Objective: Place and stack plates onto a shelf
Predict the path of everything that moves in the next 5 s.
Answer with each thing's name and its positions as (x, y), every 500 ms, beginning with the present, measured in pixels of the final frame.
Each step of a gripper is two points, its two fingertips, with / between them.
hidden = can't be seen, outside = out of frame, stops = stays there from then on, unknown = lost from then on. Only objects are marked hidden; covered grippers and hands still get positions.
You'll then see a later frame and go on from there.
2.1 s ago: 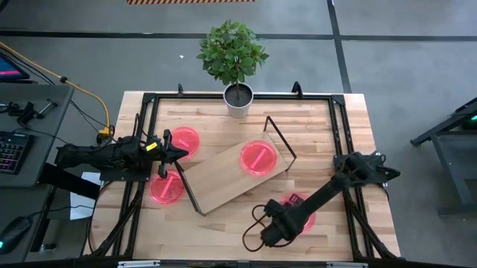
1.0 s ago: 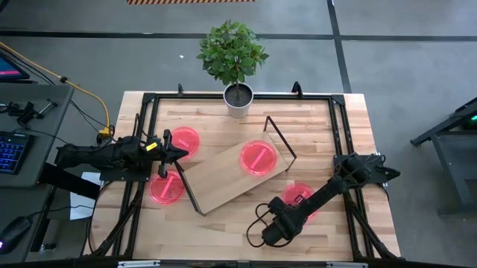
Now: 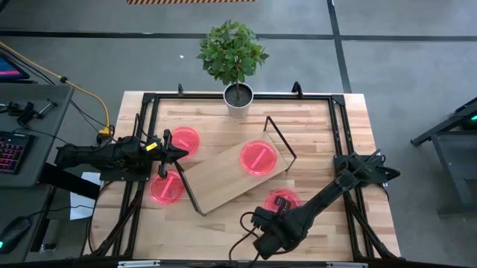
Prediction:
pink translucent plate: (283, 205) (284, 206) (285, 206) (285, 205) (285, 195) (286, 195) (288, 196) (288, 196) (288, 197) (288, 204) (288, 211)
robot's right gripper: (265, 221)/(265, 221) (263, 214)/(267, 209) (260, 210)/(266, 204) (264, 210)/(270, 205) (272, 206)/(273, 205) (276, 207)/(276, 207) (281, 210)/(281, 210) (309, 199)/(314, 197) (304, 192)/(311, 190) (298, 193)/(304, 191) (304, 196)/(304, 196)

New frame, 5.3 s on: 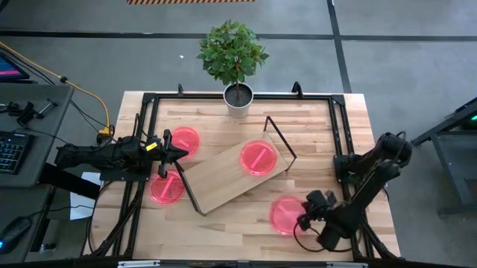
pink translucent plate: (288, 215) (265, 190) (255, 166) (256, 157) stops
robot's right gripper: (302, 204)/(302, 204) (280, 188)/(280, 188) (270, 161)/(270, 161) (272, 153)/(272, 153) (274, 150)/(274, 150) (275, 151)/(275, 151) (272, 152)/(278, 150) (266, 154)/(275, 150) (270, 174)/(277, 167) (288, 173)/(294, 165) (272, 168)/(275, 160)

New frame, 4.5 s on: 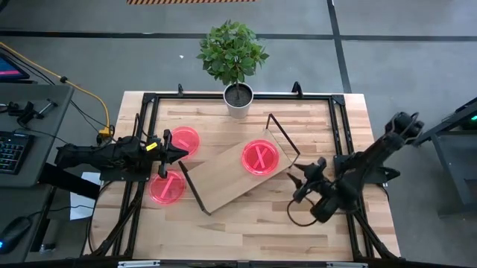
pink translucent plate: (183, 142) (183, 142) (183, 142) (183, 142) (183, 142) (183, 142) (183, 142) (183, 142) (183, 142) (190, 138) (198, 120)
robot's left gripper: (189, 153)/(189, 153) (188, 151)/(188, 151) (184, 133)/(184, 134) (184, 118)/(189, 123) (182, 123)/(187, 127) (179, 126)/(183, 130) (179, 125)/(183, 129) (179, 125)/(183, 129) (178, 126)/(183, 130) (181, 127)/(182, 128) (185, 110)/(185, 110)
robot's right gripper: (287, 173)/(293, 165) (271, 167)/(275, 158) (266, 150)/(270, 142) (264, 151)/(267, 142) (267, 156)/(268, 146) stops

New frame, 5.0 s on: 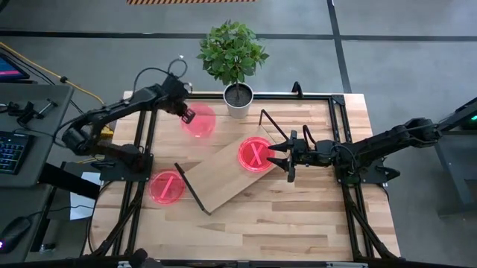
pink translucent plate: (198, 120) (205, 125) (221, 158) (223, 165) (224, 173) (224, 177) stops
robot's left gripper: (185, 110)/(185, 110) (190, 113)/(190, 113) (210, 142)/(210, 142) (214, 159)/(214, 159) (215, 157)/(216, 160) (192, 136)/(195, 141) (167, 157)/(169, 162) (165, 200)/(167, 207) (169, 205)/(170, 212) (167, 197)/(168, 203) (166, 197)/(167, 197)

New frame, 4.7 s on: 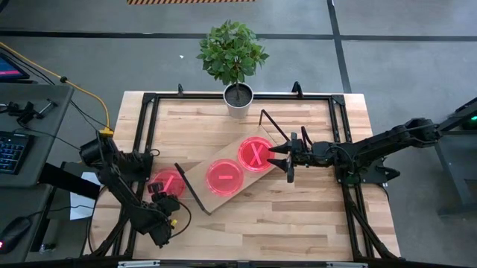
pink translucent plate: (167, 186) (169, 195) (171, 204) (189, 185) (221, 167) (231, 170) (224, 173) (222, 174) (221, 178) stops
robot's left gripper: (166, 195)/(168, 201) (165, 200)/(165, 200) (159, 216)/(159, 216) (169, 204)/(169, 204) (212, 169)/(212, 169) (222, 180)/(222, 180) (216, 183)/(216, 183) (212, 185)/(212, 186) (218, 185)/(217, 191) (234, 187)/(233, 194) (220, 163)/(220, 171)

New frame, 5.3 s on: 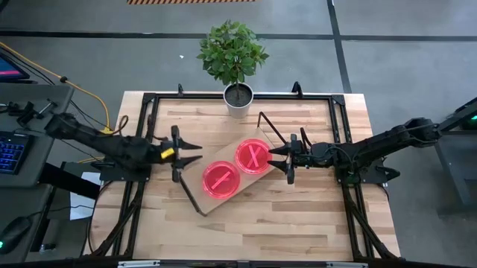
robot's left gripper: (203, 148)/(204, 155) (191, 142)/(191, 147) (186, 151)/(186, 151) stops
robot's right gripper: (267, 161)/(268, 152) (267, 159)/(269, 150) (267, 163)/(269, 154) (267, 162)/(269, 153) (267, 162)/(269, 153) (268, 161)/(269, 152) (281, 172)/(281, 171) (292, 166)/(292, 166) (295, 154)/(295, 154) (296, 156)/(296, 156) (299, 155)/(299, 155)

